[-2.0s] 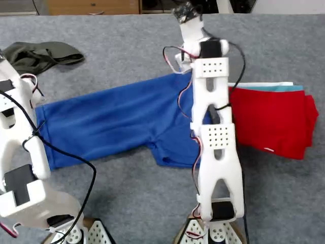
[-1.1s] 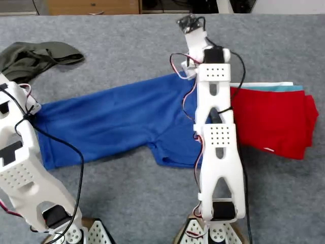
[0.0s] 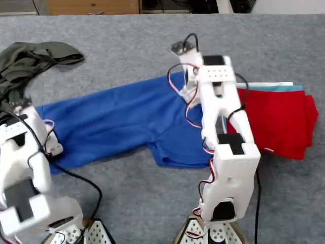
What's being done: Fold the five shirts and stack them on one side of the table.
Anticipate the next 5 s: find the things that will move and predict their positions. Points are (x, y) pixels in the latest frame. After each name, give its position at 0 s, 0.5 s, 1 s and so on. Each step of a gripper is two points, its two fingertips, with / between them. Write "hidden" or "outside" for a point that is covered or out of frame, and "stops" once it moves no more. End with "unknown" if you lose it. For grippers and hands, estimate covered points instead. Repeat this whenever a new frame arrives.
left gripper: (54, 158)/(50, 160) (46, 158)/(43, 160) (43, 140)/(40, 142) (45, 123)/(41, 125) (44, 118)/(40, 120) (41, 124)/(37, 126) (40, 123)/(36, 125) stops
right gripper: (197, 109)/(200, 107) (202, 112)/(206, 110) (196, 102)/(200, 100) (193, 97)/(196, 95) (198, 86)/(201, 84) (198, 99)/(201, 97) (188, 136)/(190, 133) (183, 155)/(185, 148) (181, 165)/(182, 155) (180, 166)/(181, 155) (179, 167)/(180, 155)

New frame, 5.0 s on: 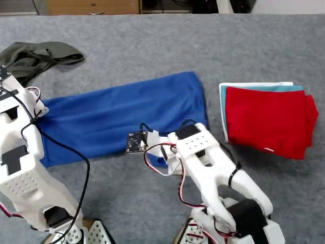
blue shirt: (128, 121) (128, 121) (128, 122) (125, 120) (121, 118) (119, 117) (118, 117) stops
right gripper: (179, 167)/(180, 155) (178, 167)/(179, 162) (178, 167)/(179, 163) (174, 144)/(175, 141) (170, 122)/(171, 119) (167, 107)/(168, 104) (166, 104)/(167, 100) (165, 101)/(166, 97) (165, 104)/(166, 99) (169, 96)/(171, 92) (186, 86)/(189, 82)

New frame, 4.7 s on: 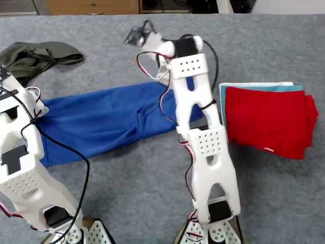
blue shirt: (116, 117) (115, 117) (114, 117) (114, 117) (114, 117) (114, 117) (115, 116) (119, 114) (127, 113) (137, 112) (142, 111)
left gripper: (39, 120)/(36, 123) (37, 121)/(29, 126) (38, 127)/(25, 132) (42, 135)/(29, 139) (43, 135)/(34, 138) (45, 135)/(39, 138) (51, 128)/(47, 130) (65, 110)/(60, 112) (95, 100)/(91, 100) (138, 101)/(134, 100) (162, 103)/(158, 102)
right gripper: (172, 89)/(174, 86) (196, 83)/(199, 80) (210, 83)/(216, 81) (208, 89)/(218, 87) (206, 90)/(216, 88) (203, 92)/(214, 89) (209, 85)/(219, 83) (228, 66)/(236, 65) (259, 54)/(266, 54) (280, 53)/(286, 54) (280, 53)/(286, 54)

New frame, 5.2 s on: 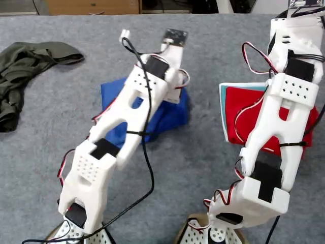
left gripper: (169, 103)/(165, 102) (177, 106)/(173, 105) (180, 106)/(176, 105) (187, 109)/(182, 107) (190, 107)/(180, 106) (179, 103)/(166, 103) (115, 94)/(107, 95) (71, 90)/(65, 91) (65, 90)/(60, 92) (69, 89)/(64, 91) (69, 90)/(63, 91)
right gripper: (280, 53)/(286, 54) (280, 53)/(286, 54) (280, 53)/(286, 54) (280, 53)/(286, 54) (280, 53)/(286, 54) (268, 56)/(274, 57) (207, 75)/(211, 73) (161, 96)/(165, 93) (149, 112)/(152, 109) (156, 110)/(159, 107) (171, 95)/(174, 93)

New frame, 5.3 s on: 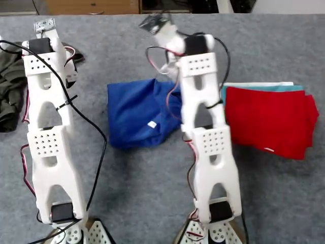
blue shirt: (146, 112) (146, 112) (146, 112) (148, 112) (149, 112) (151, 112) stops
left gripper: (69, 90)/(63, 91) (69, 90)/(63, 91) (69, 90)/(63, 91) (70, 91)/(65, 92) (71, 91)/(66, 93) (72, 91)/(67, 93) (74, 91)/(68, 93) (77, 91)/(71, 93) (80, 91)/(75, 93) stops
right gripper: (177, 85)/(180, 83) (156, 107)/(159, 104) (166, 107)/(169, 104) (169, 103)/(172, 100) (173, 100)/(176, 97) (178, 98)/(182, 95) (191, 88)/(194, 86) (196, 87)/(199, 84) (187, 106)/(191, 104) (198, 120)/(202, 118) (179, 110)/(183, 108)

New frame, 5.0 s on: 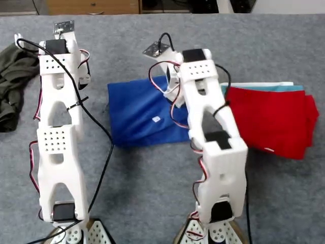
left gripper: (82, 91)/(76, 93) (82, 91)/(76, 93) (82, 91)/(76, 93) (82, 91)/(76, 93) (82, 91)/(76, 93) (82, 91)/(76, 93) (85, 91)/(79, 93) (97, 86)/(91, 86) (109, 80)/(103, 80) (105, 89)/(100, 89) (80, 120)/(74, 121)
right gripper: (179, 110)/(183, 108) (177, 105)/(181, 103) (184, 112)/(188, 110) (191, 120)/(195, 117) (196, 125)/(199, 122) (193, 132)/(197, 130) (208, 111)/(212, 108) (205, 116)/(209, 114) (203, 121)/(207, 119) (201, 126)/(206, 124) (201, 132)/(206, 131)

